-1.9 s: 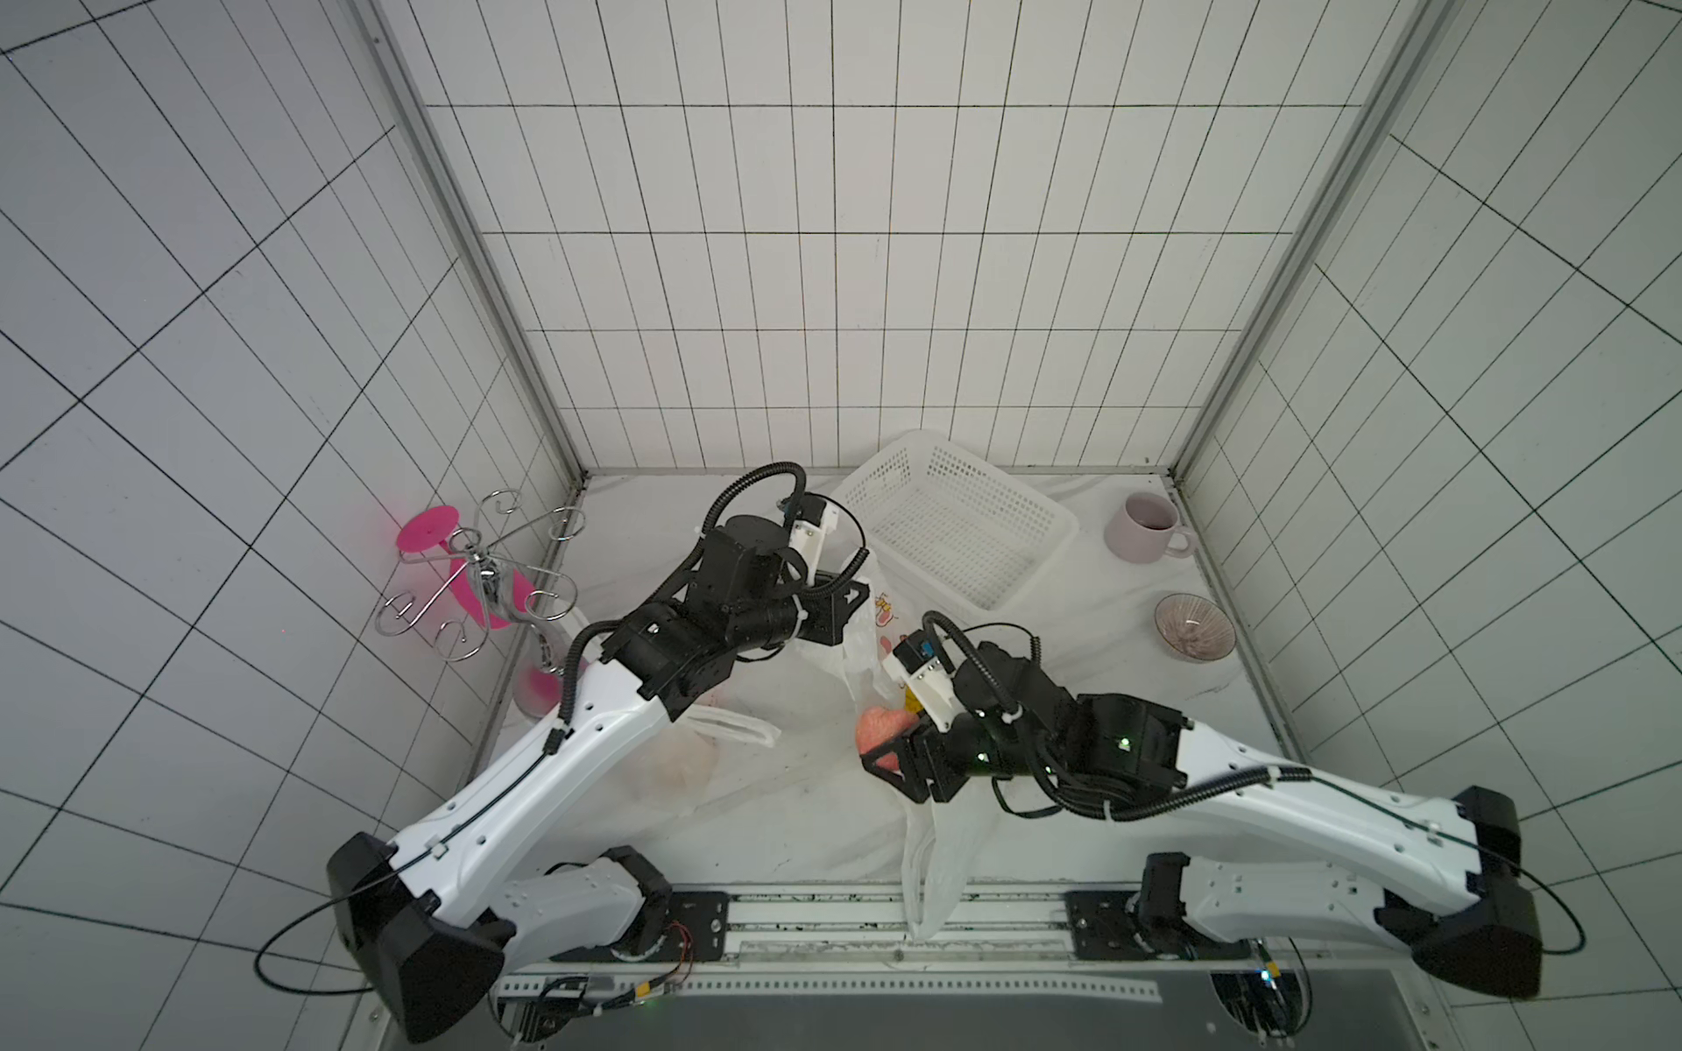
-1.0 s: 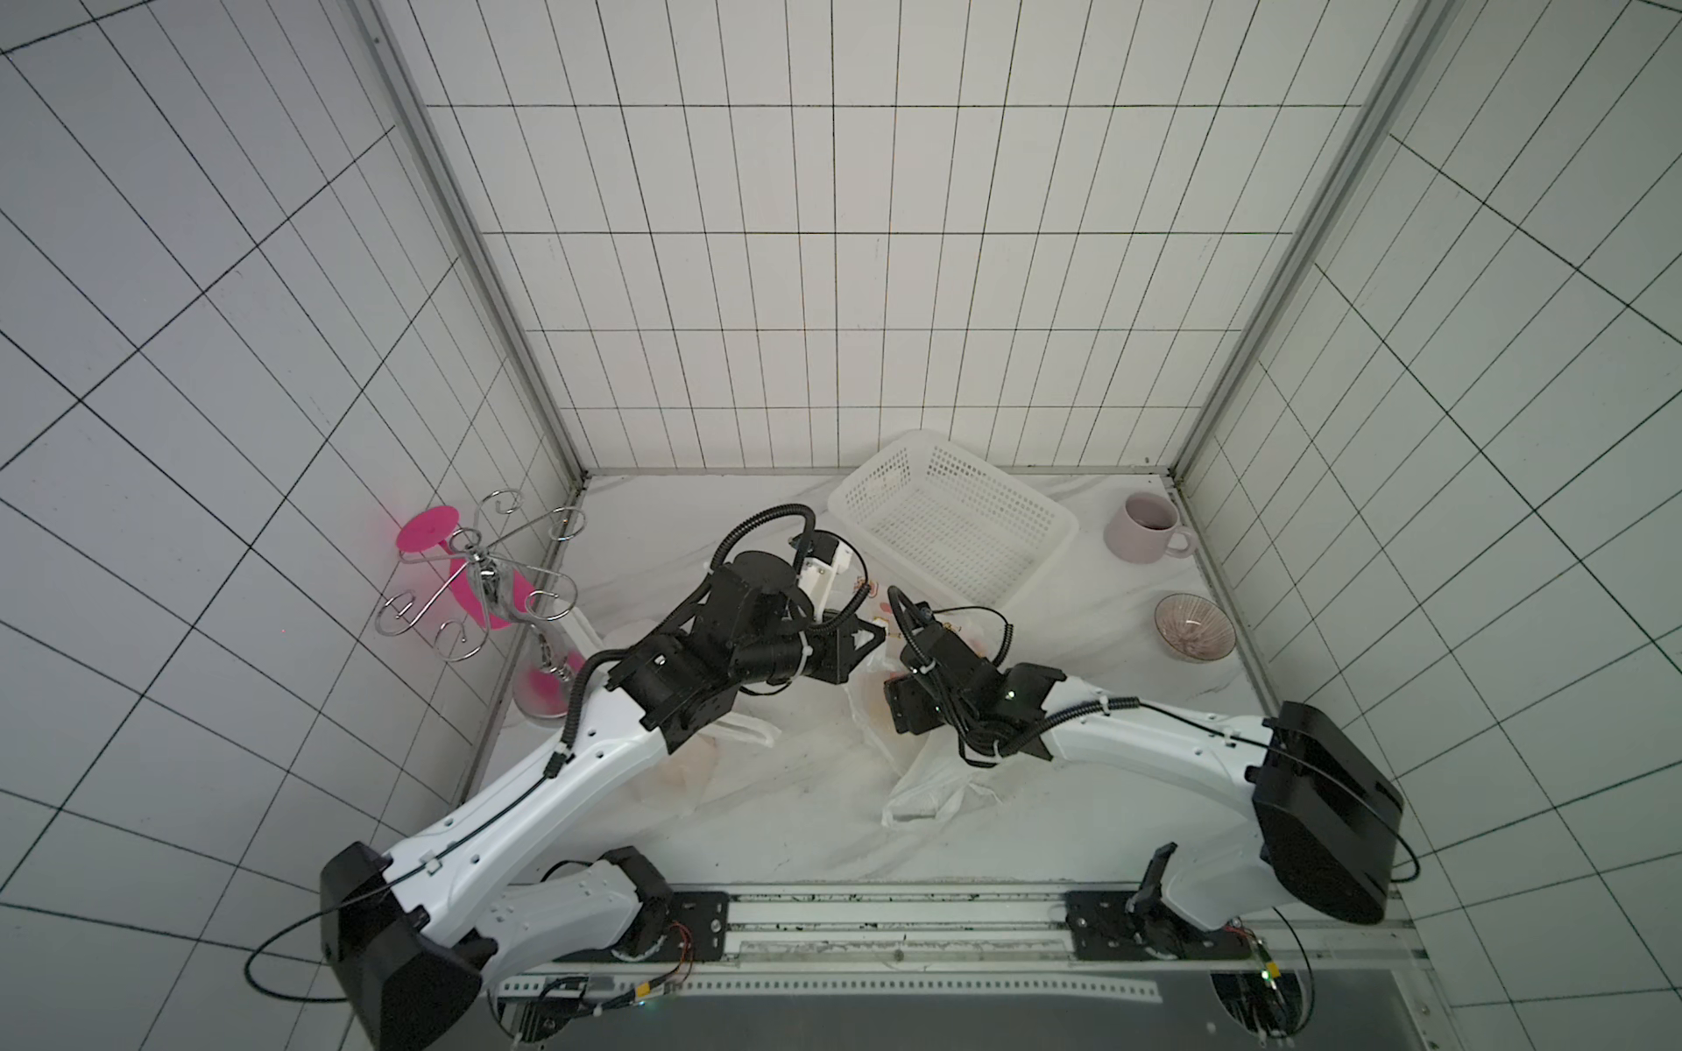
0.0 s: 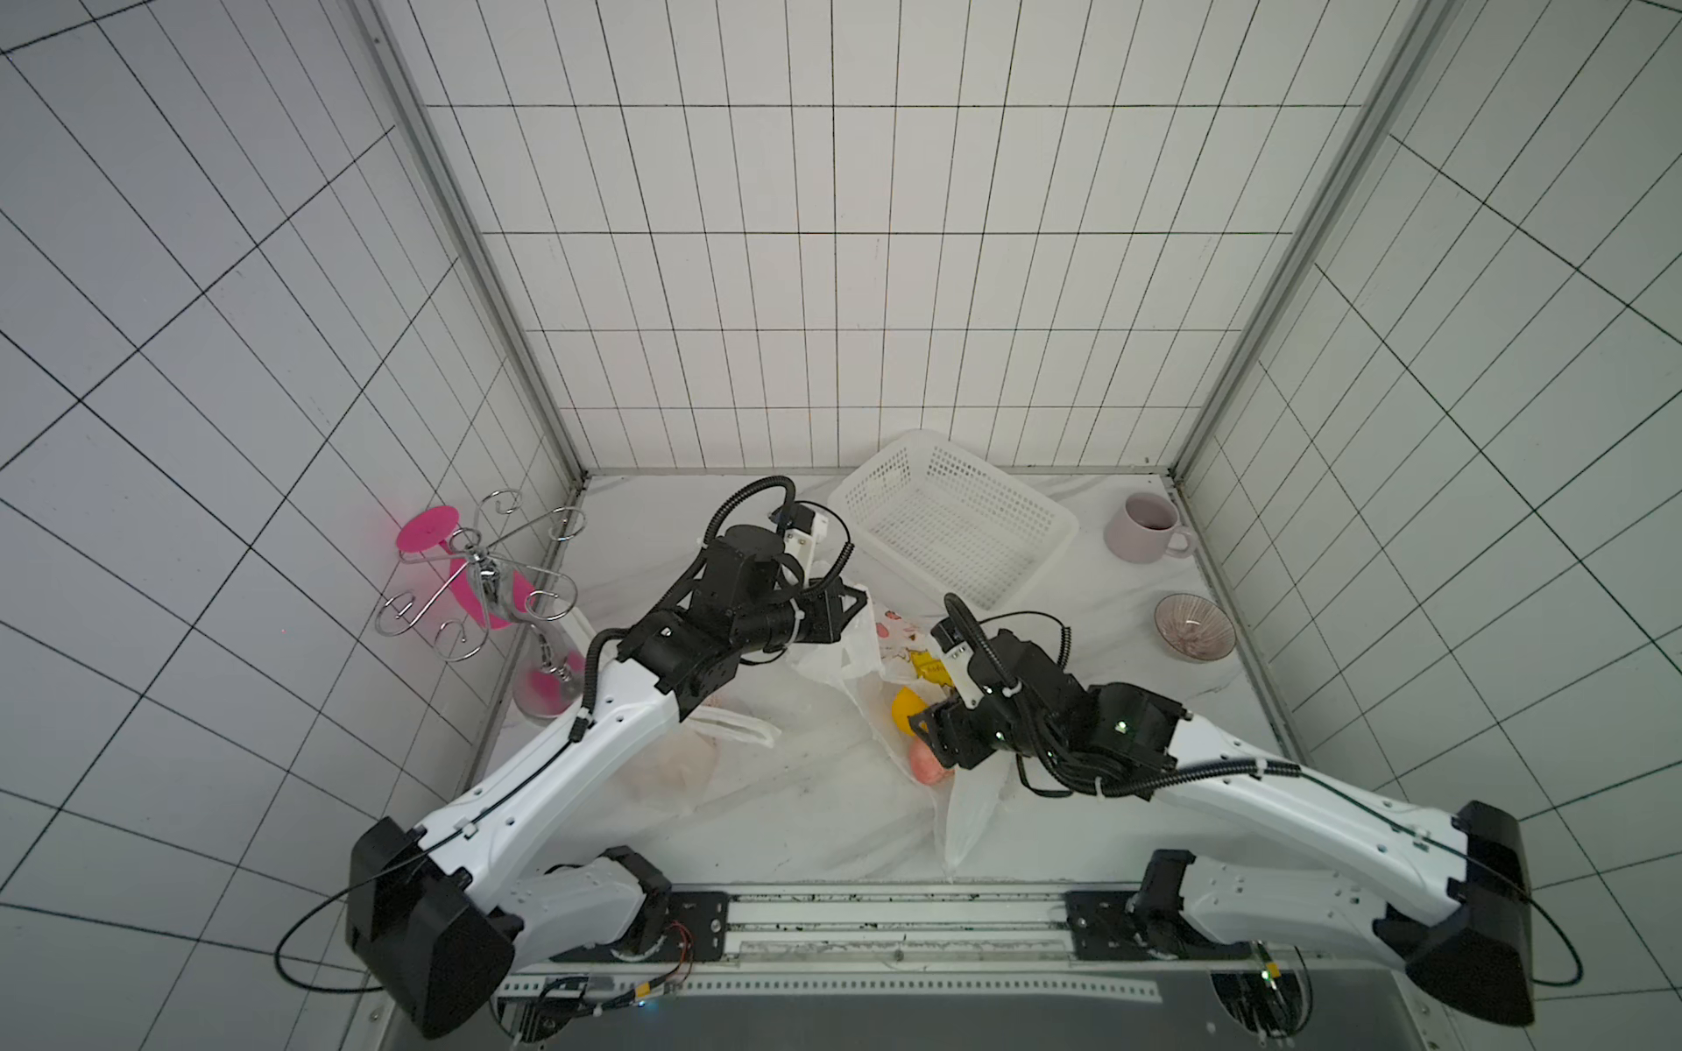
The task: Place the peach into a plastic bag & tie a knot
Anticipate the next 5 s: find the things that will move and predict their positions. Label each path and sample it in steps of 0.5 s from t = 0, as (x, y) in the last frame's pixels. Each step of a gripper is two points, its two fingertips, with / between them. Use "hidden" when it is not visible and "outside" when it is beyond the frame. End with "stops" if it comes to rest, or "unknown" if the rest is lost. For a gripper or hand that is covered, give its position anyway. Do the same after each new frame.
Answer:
pink peach: (930, 762) (932, 761) (934, 760) (936, 759) (936, 755) (927, 720) (949, 708) (953, 708) (932, 709) stops
white printed plastic bag: (920, 702) (922, 697) (924, 692) (925, 688) (925, 688) (921, 667) (933, 626) (926, 613) (913, 608) stops
robot's left gripper: (864, 599)/(864, 599) (862, 589)/(862, 589) (864, 591)/(864, 591) (865, 595)/(865, 595) (865, 594)/(865, 594) (830, 559)/(830, 559) (846, 487)/(846, 487) (822, 478)/(822, 478) (820, 456)/(820, 456) (833, 454)/(833, 454) (838, 453)/(838, 453)
robot's right gripper: (911, 727)/(951, 701) (973, 825)/(1027, 807) (906, 828)/(969, 840) (940, 838)/(1006, 855) (942, 853)/(957, 857) (1021, 683)/(1023, 683) (1096, 490)/(1098, 491) (1027, 485)/(1062, 495) (975, 473)/(1036, 454) (860, 517)/(903, 482) (798, 531)/(840, 501)

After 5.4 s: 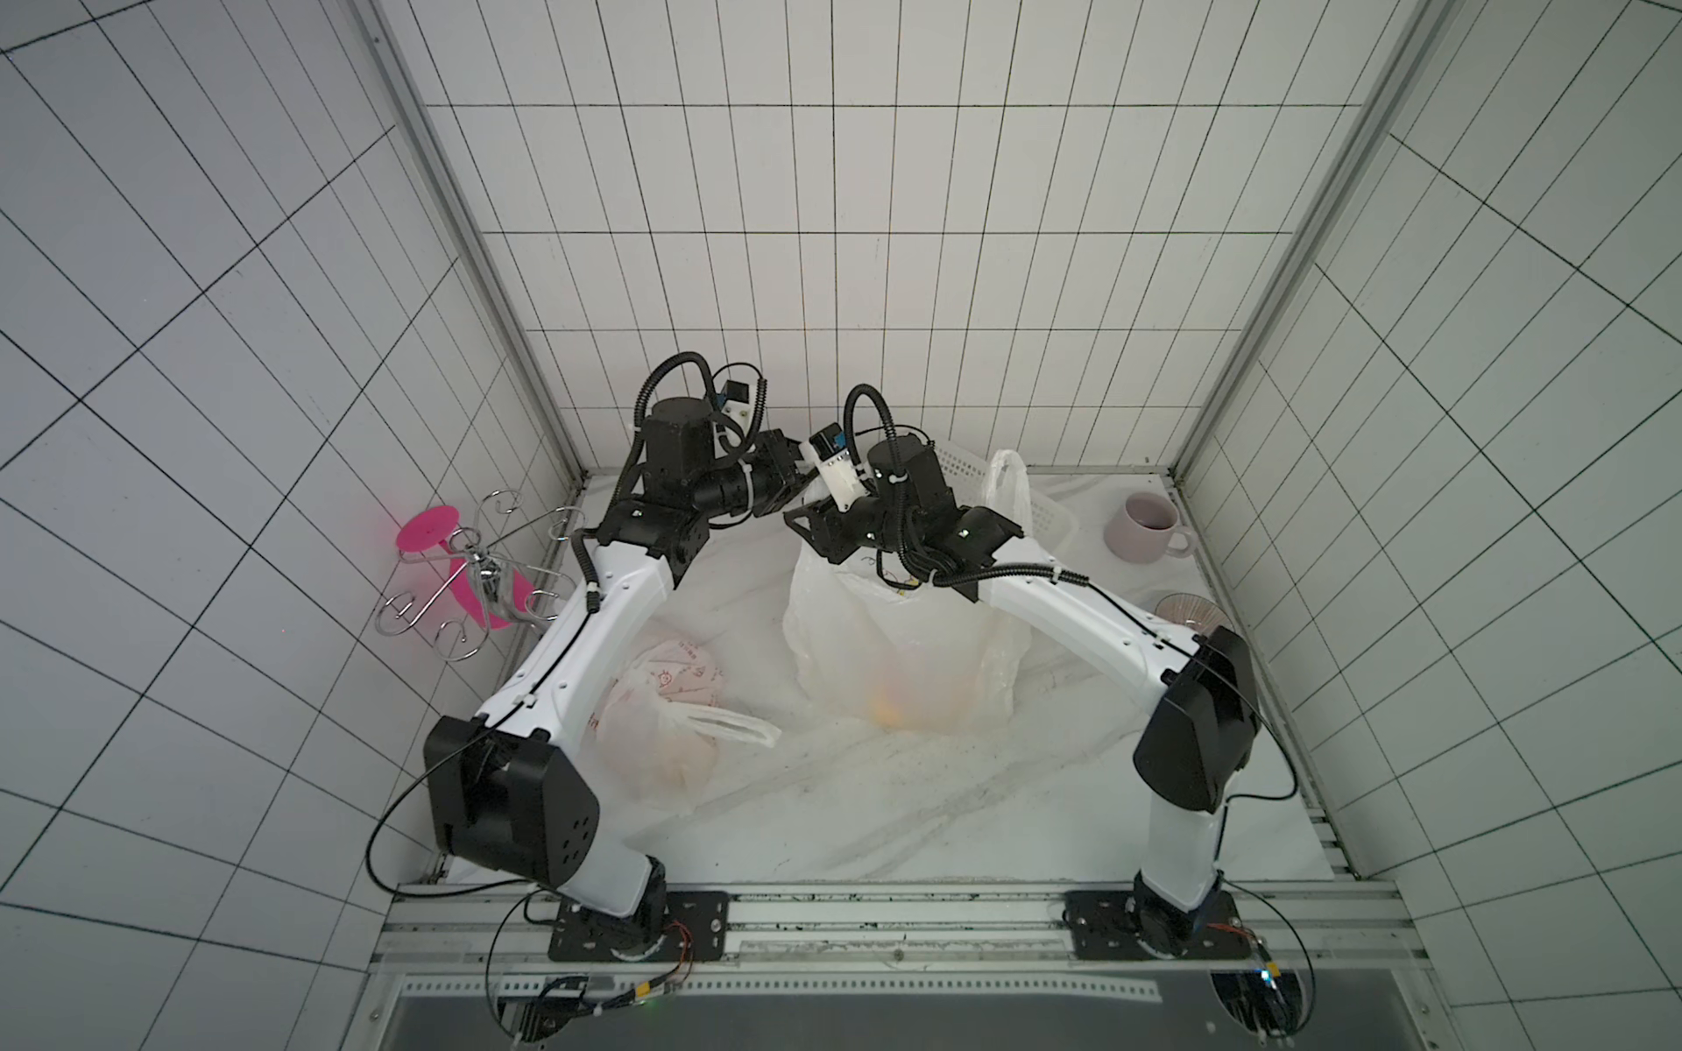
pink peach: (920, 707) (915, 704) (915, 694) (894, 679) (873, 677) (865, 694) (865, 695) (865, 691) (869, 683) (862, 677) (870, 691)
yellow fruit: (888, 707) (886, 707) (888, 688) (873, 668) (863, 667) (854, 686) (854, 688) (854, 686) (858, 678) (848, 671) (849, 686)
robot's left gripper: (832, 458)/(834, 455) (784, 454)/(800, 448) (858, 541)/(883, 569) (883, 521)/(903, 549) (887, 547)/(887, 547) (875, 558)/(875, 558) (884, 568)/(884, 568) (864, 545)/(884, 562) (879, 523)/(896, 540) (876, 520)/(876, 520) (827, 520)/(827, 520)
robot's right gripper: (788, 518)/(807, 505) (831, 508)/(832, 507) (839, 495)/(840, 495) (824, 490)/(824, 491) (841, 498)/(851, 507) (850, 536)/(881, 538) (829, 498)/(842, 502) (828, 490)/(829, 490) (815, 479)/(816, 479) (812, 475)/(819, 480) (1014, 442)/(1051, 446)

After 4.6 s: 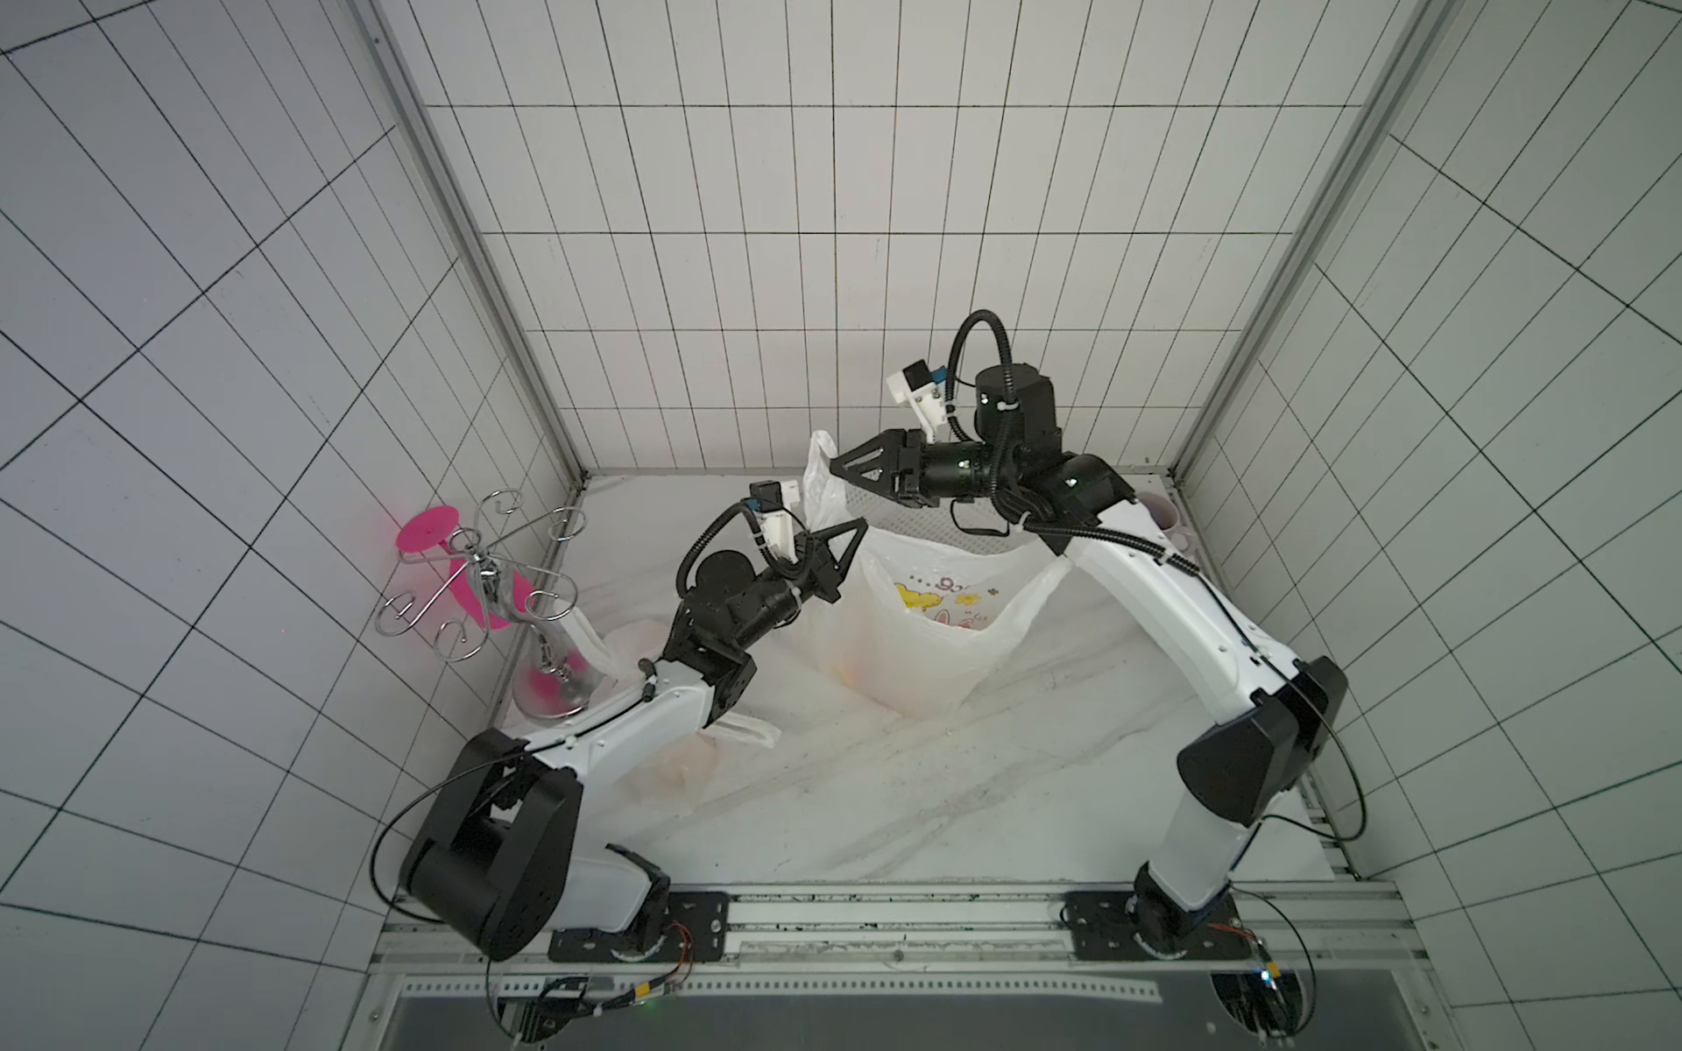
pink peach: (859, 675) (869, 692) (885, 698) (910, 705) (903, 706) (897, 707) (896, 705) (902, 698) (910, 715) stops
white printed plastic bag: (920, 602) (888, 603) (885, 614) (880, 628) (878, 627) (876, 626) (875, 623) (888, 621) (893, 656) stops
yellow fruit: (844, 670) (850, 687) (862, 698) (875, 712) (869, 712) (863, 712) (860, 710) (864, 703) hidden hidden hidden
robot's left gripper: (864, 523)/(864, 523) (829, 523)/(829, 523) (828, 535)/(828, 535) (797, 567)/(797, 567) (812, 555)/(812, 555) (826, 559)/(826, 559) (828, 558)/(828, 558) (846, 562)/(846, 562) (896, 616)/(901, 618) (870, 598)/(887, 607) (883, 584)/(898, 599)
robot's right gripper: (834, 463)/(850, 473) (1016, 480)/(1059, 485) (951, 514)/(957, 514) (950, 491)/(984, 491) (956, 541)/(999, 522) (936, 521)/(964, 504) (934, 526)/(947, 517) (942, 535)/(943, 534) (921, 618)/(922, 616) (921, 620)/(922, 618) (915, 599)/(916, 598)

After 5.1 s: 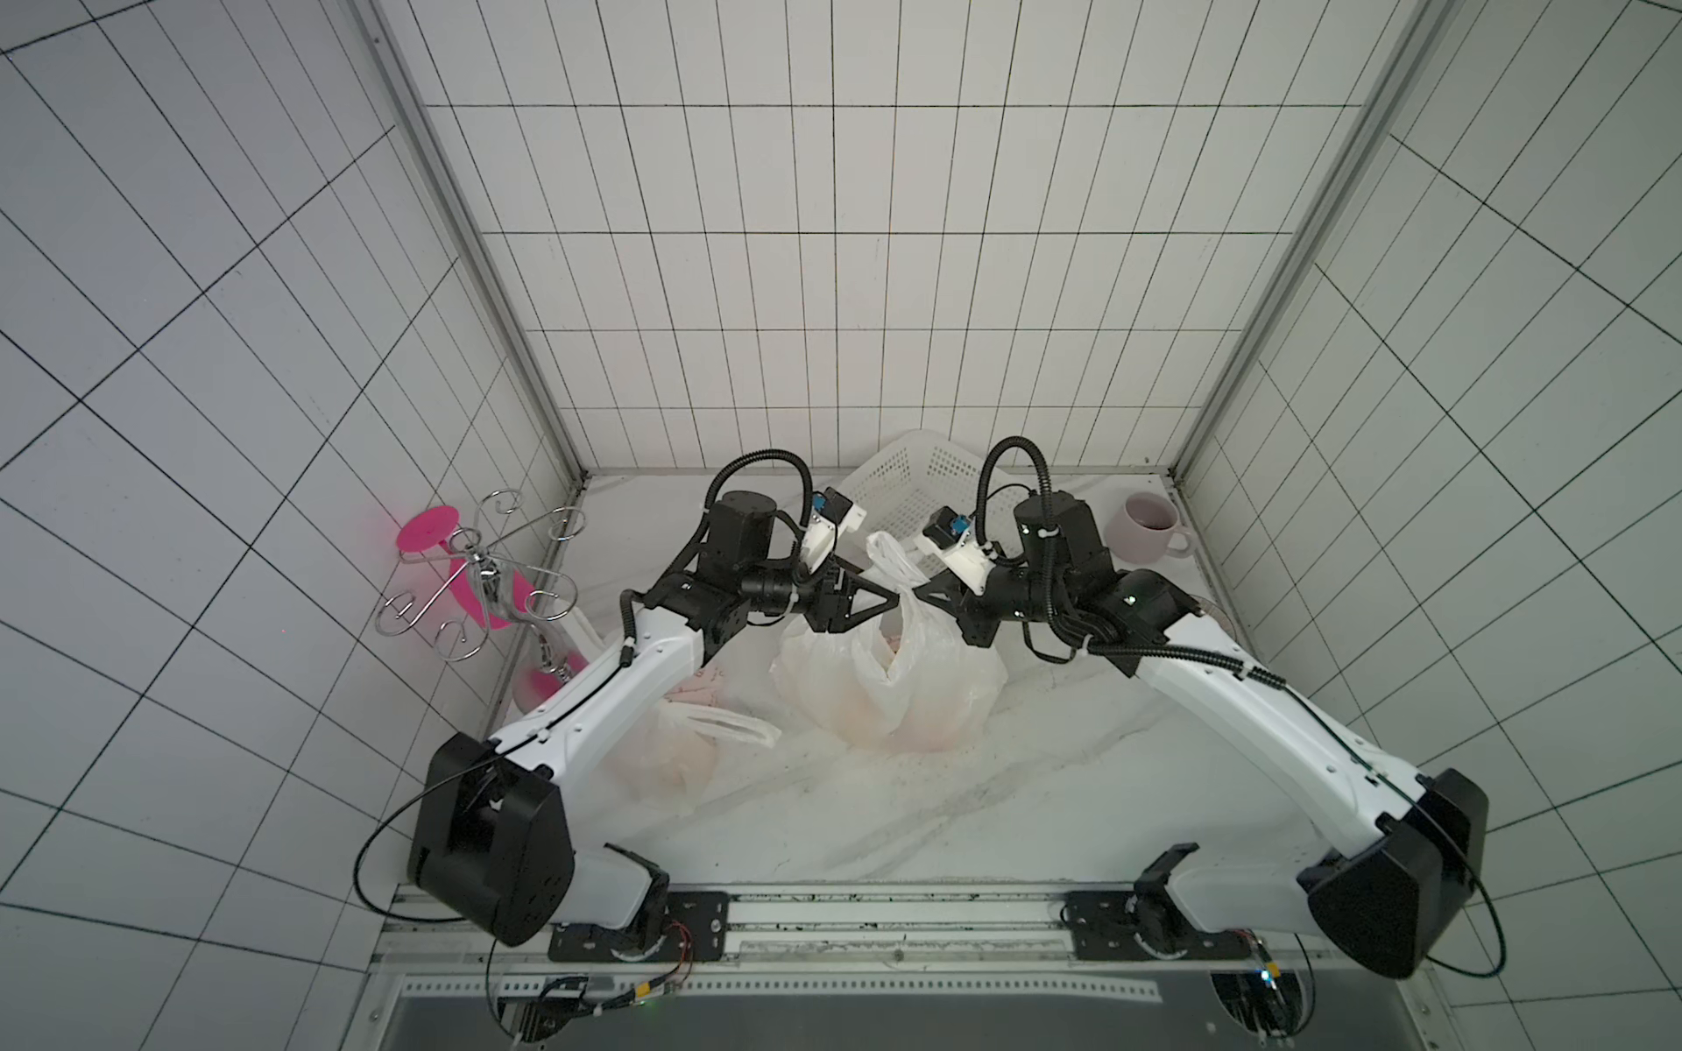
robot's left gripper: (882, 585)/(897, 601) (888, 581)/(904, 599) (901, 590)/(903, 593) (899, 597)/(899, 597) (901, 601)/(901, 601) (893, 594)/(893, 594) (881, 568)/(881, 568) (876, 589)/(876, 589) (862, 594)/(867, 595) (848, 613)/(860, 621) (844, 611)/(861, 632)
robot's right gripper: (916, 594)/(916, 592) (908, 603)/(909, 602) (905, 602)/(906, 598) (941, 553)/(962, 542) (904, 515)/(931, 533) (905, 526)/(906, 526) (888, 567)/(889, 567) (862, 628)/(863, 627) (870, 658)/(870, 657) stops

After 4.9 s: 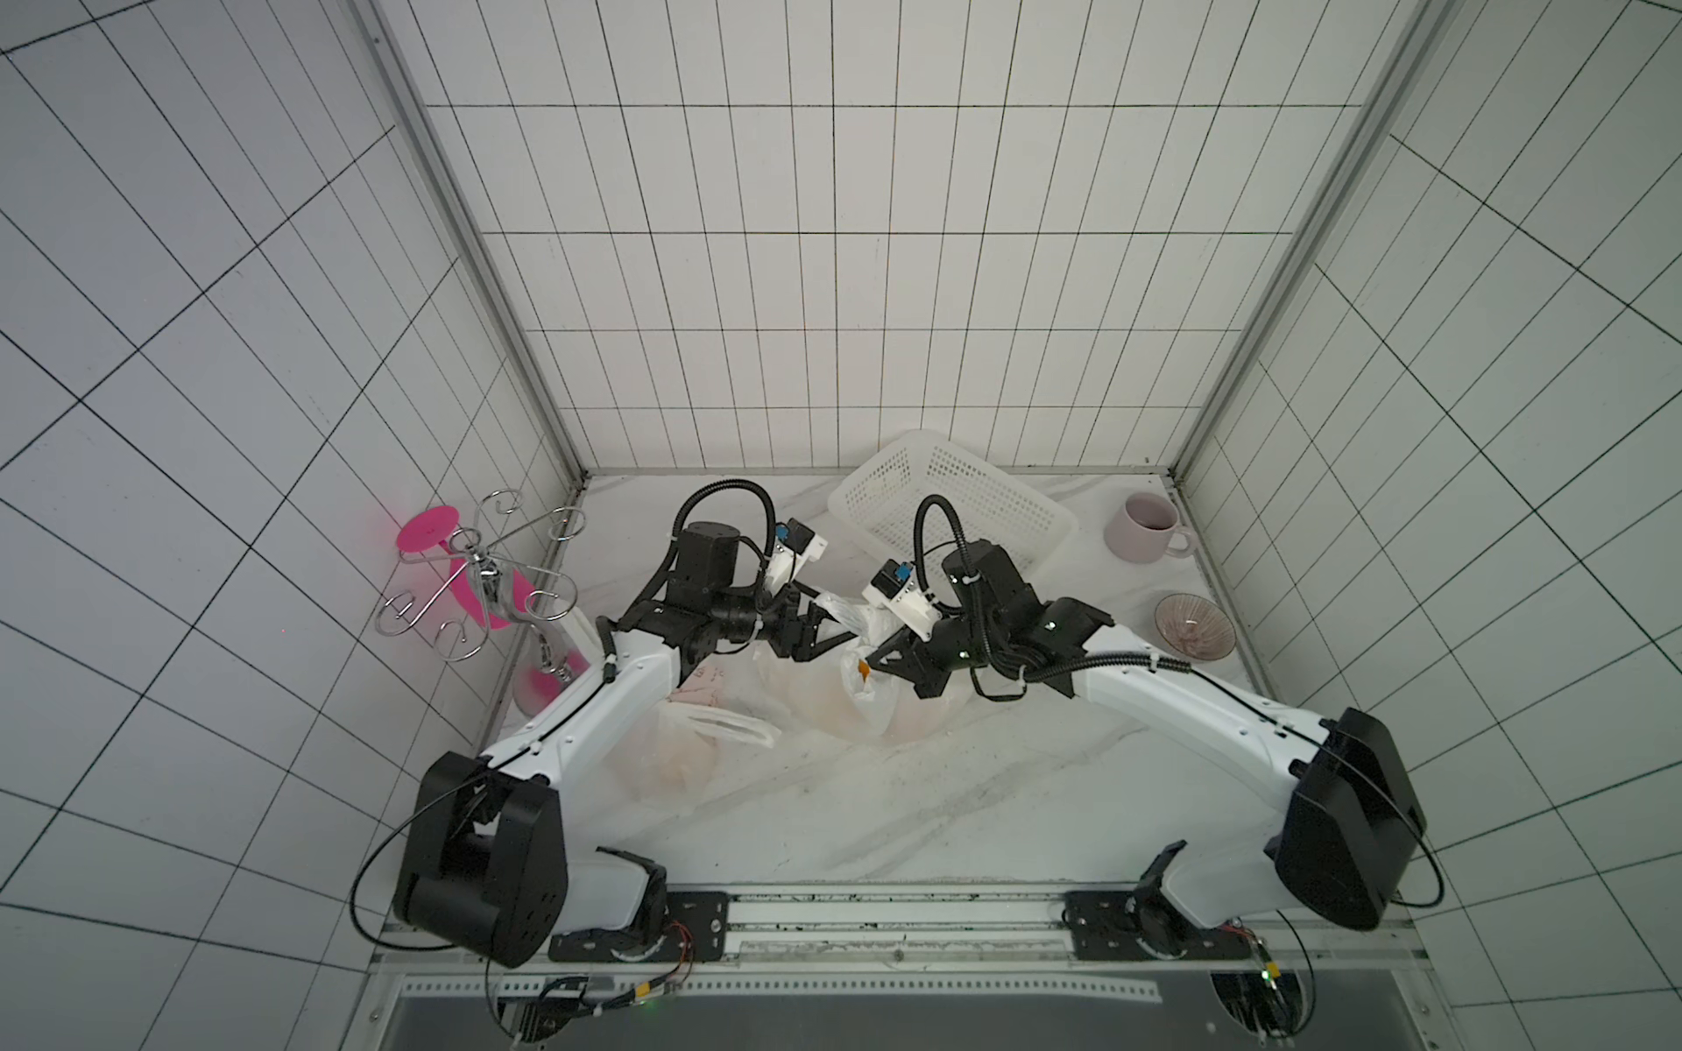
robot's left gripper: (841, 609)/(860, 629) (850, 626)/(871, 649) (865, 601)/(878, 616) (867, 609)/(882, 626) (882, 619)/(882, 619) stops
robot's right gripper: (870, 663)/(871, 662) (873, 650)/(874, 649) (869, 660)/(869, 659) (867, 664)/(868, 663) (867, 669)/(872, 662) (903, 635)/(926, 607) (890, 665)/(911, 633) (879, 676)/(894, 648) (865, 664)/(881, 637) (872, 686)/(886, 657) (870, 681)/(883, 658)

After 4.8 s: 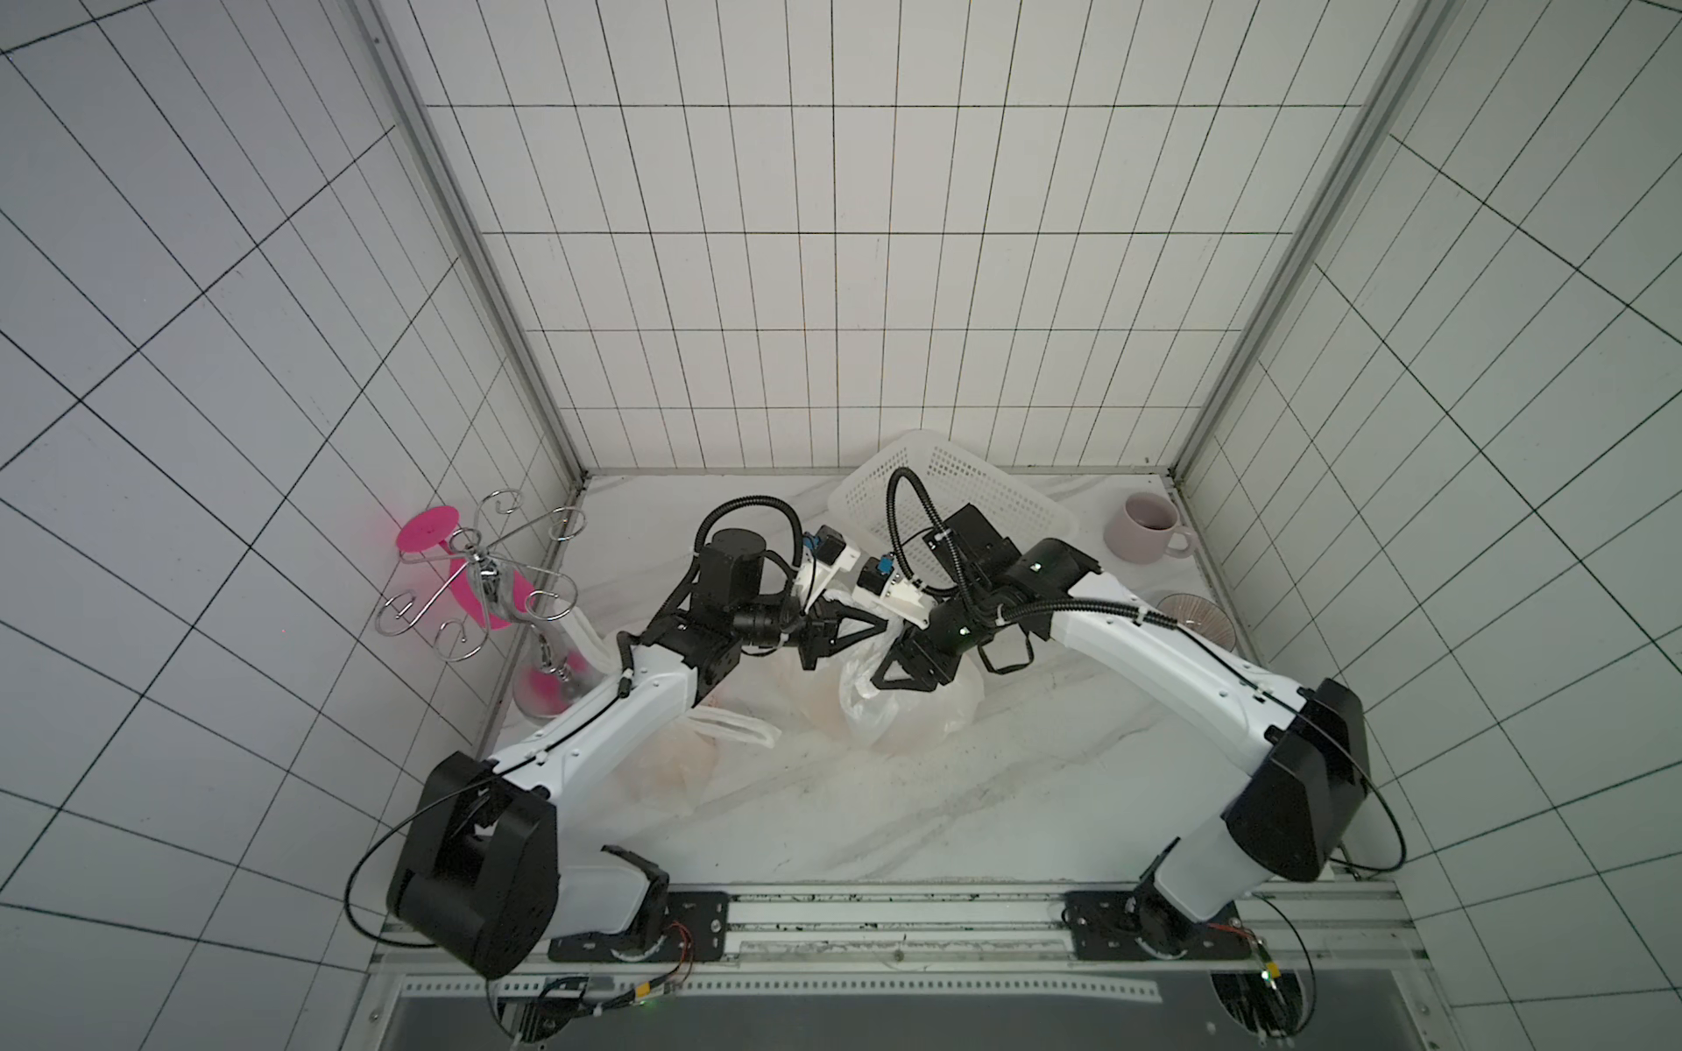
pink peach: (901, 715) (906, 713) (913, 709) (932, 694) (923, 678) (907, 663) hidden hidden hidden hidden hidden
robot's left gripper: (885, 625)/(885, 625) (884, 625)/(884, 625) (866, 643)/(872, 652) (902, 679)/(903, 681) (897, 668)/(906, 680) (832, 585)/(849, 595) (906, 635)/(906, 635) (921, 657)/(925, 661) (840, 615)/(852, 625) (850, 582)/(866, 593) (862, 591)/(869, 597)
robot's right gripper: (875, 686)/(886, 663) (872, 667)/(880, 656) (886, 634)/(887, 633) (888, 588)/(890, 587) (879, 553)/(880, 552) (876, 568)/(877, 567) (871, 560)/(879, 548) (871, 554)/(877, 546) (867, 565)/(871, 558) (862, 582)/(866, 574) (861, 585)/(865, 576)

